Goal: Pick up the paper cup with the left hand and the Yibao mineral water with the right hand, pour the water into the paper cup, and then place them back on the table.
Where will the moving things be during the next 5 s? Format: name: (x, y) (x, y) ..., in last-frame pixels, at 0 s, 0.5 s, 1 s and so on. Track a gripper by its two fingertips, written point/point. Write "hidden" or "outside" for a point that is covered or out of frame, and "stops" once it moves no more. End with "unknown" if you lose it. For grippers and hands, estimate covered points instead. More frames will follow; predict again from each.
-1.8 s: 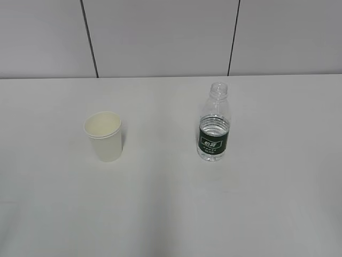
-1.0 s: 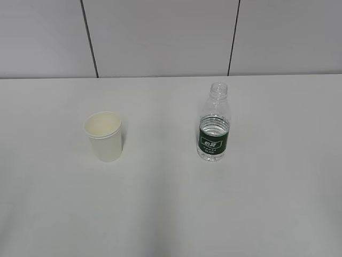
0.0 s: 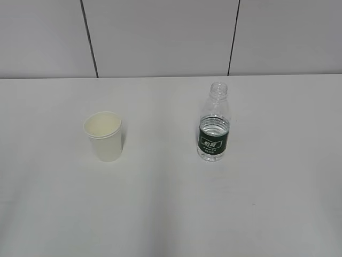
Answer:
robot's left gripper: outside outside outside outside outside/(29, 103) (53, 125)/(78, 135) (64, 151)/(87, 160) (74, 136)/(96, 145) (88, 137)/(109, 149) (93, 130)/(113, 142) (94, 137)/(114, 148)

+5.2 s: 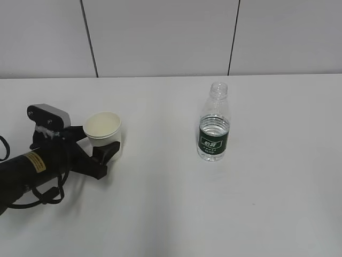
white paper cup: (104, 137) (104, 137) (104, 137) (103, 136) (105, 137) (107, 132) (110, 118) (117, 128) (122, 137) (127, 146) (128, 150)
robot's left gripper: (97, 132)/(116, 143) (101, 126)/(120, 137) (101, 132)/(120, 144) (102, 136)/(119, 147) (103, 137)/(117, 146) (110, 136)/(123, 146) (110, 117)/(124, 129) (120, 129)/(132, 142) (130, 145)/(138, 161) (131, 147)/(139, 163) (130, 148)/(138, 164)

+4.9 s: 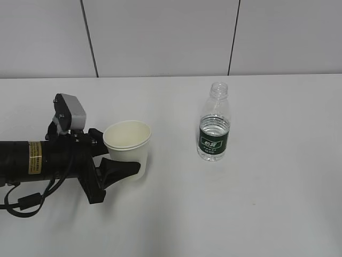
clear water bottle with green label: (214, 124) (214, 124) (214, 124) (214, 124) (214, 124) (214, 124) (214, 124) (214, 123) (210, 120) (206, 117) (205, 117)
robot's right gripper: outside outside (341, 142)/outside (298, 141)/(324, 124) (266, 171)/(283, 148) (244, 165)/(258, 145) (232, 146)/(246, 130) (220, 137)/(232, 122) (212, 135)/(223, 120) (203, 136)/(213, 123) (202, 142)/(211, 125)

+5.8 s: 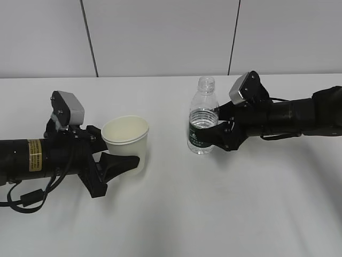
white paper cup: (126, 145) (126, 145) (126, 145) (126, 145) (127, 145) (133, 147) (141, 153) (142, 154) (146, 158) (151, 163) (152, 165)
clear water bottle with green label: (203, 117) (203, 117) (203, 117) (202, 118) (203, 118) (205, 113) (200, 108) (192, 114) (193, 114) (193, 117) (192, 124)
robot's left gripper: (129, 144)/(137, 158) (129, 144)/(137, 158) (129, 144)/(137, 158) (129, 144)/(137, 158) (129, 143)/(138, 157) (136, 149)/(143, 164) (142, 149)/(150, 164) (144, 152)/(152, 168) (151, 157)/(159, 174) (153, 160)/(161, 176) (155, 164)/(162, 182)
robot's right gripper: (196, 139)/(206, 120) (194, 141)/(203, 123) (194, 139)/(202, 123) (193, 139)/(201, 124) (194, 138)/(200, 125) (199, 131)/(204, 117) (193, 131)/(196, 114) (189, 136)/(192, 119) (189, 136)/(192, 119) (190, 136)/(193, 119) (190, 143)/(191, 124)

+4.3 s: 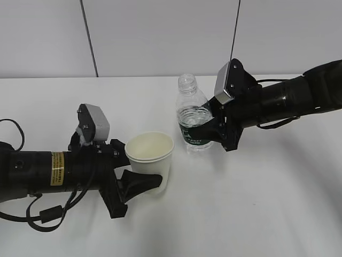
white paper cup: (150, 163) (151, 164) (152, 165) (152, 164) (153, 165) (156, 164) (156, 166) (156, 167) (156, 165) stops
clear water bottle with green label: (193, 115) (192, 121) (191, 127) (188, 123) (182, 123) (177, 122) (177, 122) (177, 122) (174, 114) (173, 114) (171, 105)
robot's right gripper: (190, 136)/(193, 119) (191, 140)/(193, 122) (190, 147)/(189, 126) (185, 143)/(182, 122) (184, 140)/(179, 119) (180, 139)/(175, 117) (182, 137)/(175, 116) (182, 133)/(173, 113) (176, 126)/(171, 105) (176, 126)/(171, 104) (173, 118)/(171, 97)

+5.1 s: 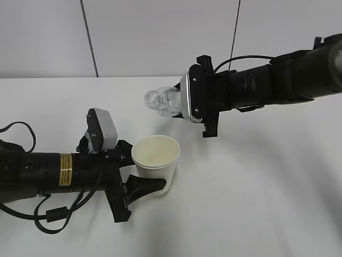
clear water bottle with green label: (170, 102) (170, 101) (170, 101) (169, 101) (169, 99) (170, 97) (169, 97) (167, 99) (165, 100) (164, 100) (162, 99)
robot's right gripper: (173, 116)/(171, 94) (173, 115)/(171, 94) (172, 115)/(171, 94) (169, 115)/(167, 93) (175, 115)/(173, 94) (168, 114)/(174, 96) (172, 115)/(171, 94) (168, 115)/(166, 93) (166, 115)/(165, 93) stops

